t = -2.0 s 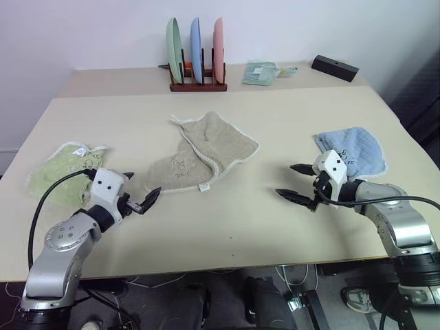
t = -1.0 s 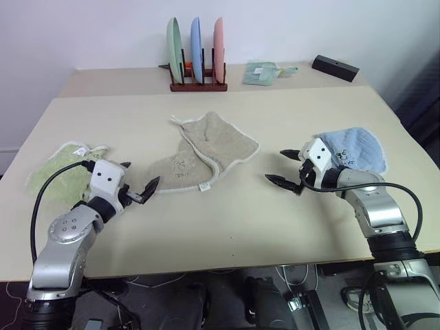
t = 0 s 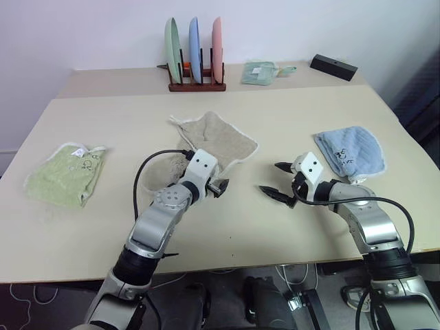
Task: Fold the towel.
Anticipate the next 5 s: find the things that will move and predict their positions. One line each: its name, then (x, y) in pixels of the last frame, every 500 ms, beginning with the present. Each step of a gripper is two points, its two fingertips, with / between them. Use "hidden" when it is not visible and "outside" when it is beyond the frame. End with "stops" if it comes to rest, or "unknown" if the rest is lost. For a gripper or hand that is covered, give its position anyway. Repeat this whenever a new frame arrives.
beige towel: (204, 154) (204, 154) (204, 154) (200, 153) (192, 159) (177, 181) (183, 176) (191, 173) (189, 172) (188, 171) (204, 168)
left gripper: (204, 171)/(228, 179) (192, 167)/(217, 175) (211, 170)/(214, 171) (162, 171)/(166, 173) (153, 212)/(155, 214) (111, 250)/(113, 253) (122, 227)/(124, 230) (134, 210)/(135, 213) (145, 204)/(147, 207) (150, 206)/(151, 209) (151, 199)/(153, 202)
right gripper: (274, 164)/(258, 186) (273, 163)/(258, 185) (274, 164)/(258, 186) (274, 162)/(258, 184) (254, 133)/(238, 154) (245, 137)/(229, 156) (240, 147)/(235, 152) (249, 149)/(243, 158) (246, 143)/(235, 162) (237, 142)/(231, 154) (260, 153)/(257, 157)

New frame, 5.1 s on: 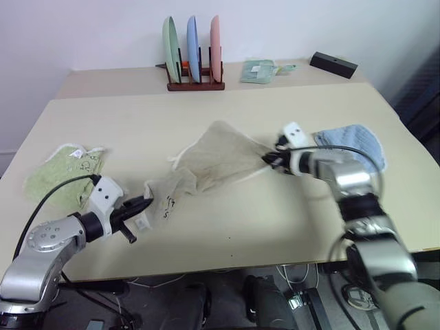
beige towel: (207, 167) (223, 185) (228, 188) (228, 188) (226, 183) (214, 136) (211, 100) (220, 149) (222, 151) (209, 114) (204, 112)
left gripper: (151, 197)/(153, 200) (155, 184)/(157, 186) (156, 184)/(158, 186) (156, 184)/(159, 186) (151, 173)/(153, 175) (124, 99)/(126, 102) (116, 94)/(118, 97) (140, 164)/(142, 166) (142, 165)/(144, 167) (112, 100)/(114, 103) (101, 99)/(103, 102)
right gripper: (264, 155)/(262, 158) (277, 193)/(276, 207) (280, 167)/(275, 192) (287, 142)/(271, 158) (279, 147)/(273, 152) (290, 97)/(288, 100) (292, 91)/(290, 100) (279, 163)/(278, 184) (281, 170)/(280, 187) (300, 104)/(299, 109) (308, 89)/(307, 93)

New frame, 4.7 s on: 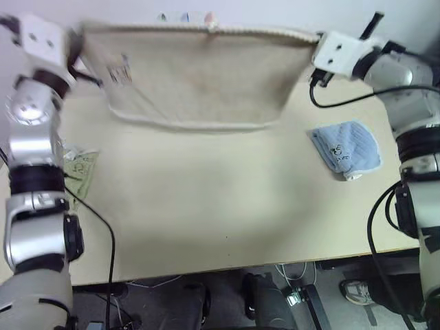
beige towel: (196, 77) (210, 135) (209, 169) (209, 182) (210, 181) (212, 179) (212, 179) (216, 178) (243, 176) (236, 177) (223, 180)
left gripper: (80, 33)/(82, 37) (115, 142)/(117, 145) (113, 173)/(116, 175) (117, 182)/(119, 184) (110, 169)/(120, 173) (94, 152)/(117, 159) (178, 161)/(195, 180) (212, 173)/(226, 195) (209, 177)/(223, 198) stops
right gripper: (316, 36)/(315, 41) (302, 125)/(302, 129) (311, 152)/(309, 157) (300, 156)/(298, 160) (303, 147)/(297, 156) (324, 140)/(311, 157) (296, 178)/(288, 186) (290, 170)/(291, 175) (323, 160)/(324, 164) (288, 169)/(288, 172) (255, 178)/(251, 189)

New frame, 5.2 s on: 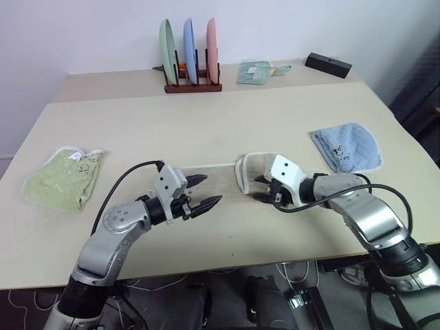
left gripper: (208, 176)/(222, 196) (192, 189)/(209, 206) (179, 199)/(193, 211) (177, 194)/(179, 199) (166, 192)/(167, 198) (181, 187)/(183, 190) (218, 187)/(220, 189) (238, 184)/(247, 196) (206, 159)/(223, 178) (202, 164)/(205, 167) (196, 179)/(198, 181)
right gripper: (254, 179)/(249, 195) (261, 159)/(256, 167) (252, 165)/(247, 176) (247, 151)/(236, 182) (243, 156)/(234, 189) (253, 156)/(242, 187) (268, 155)/(254, 183) (277, 153)/(262, 179) (277, 148)/(263, 175) (233, 162)/(231, 166) (238, 182)/(234, 186)

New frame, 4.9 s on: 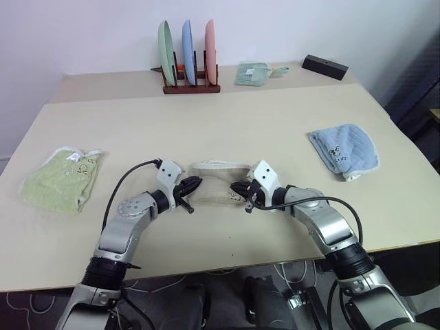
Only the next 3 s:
beige towel: (224, 182) (224, 182) (219, 182) (248, 151) (325, 145) (365, 146) (375, 151)
left gripper: (200, 177)/(202, 179) (181, 183)/(183, 186) (181, 188)/(184, 191) (182, 191)/(185, 193) (189, 188)/(191, 191) (194, 190)/(197, 193) (196, 193)/(199, 196)
right gripper: (232, 184)/(230, 186) (264, 178)/(249, 183) (234, 179)/(233, 183) (259, 146)/(261, 150) (333, 149)/(335, 153) (380, 146)/(380, 150) (404, 142)/(403, 146)

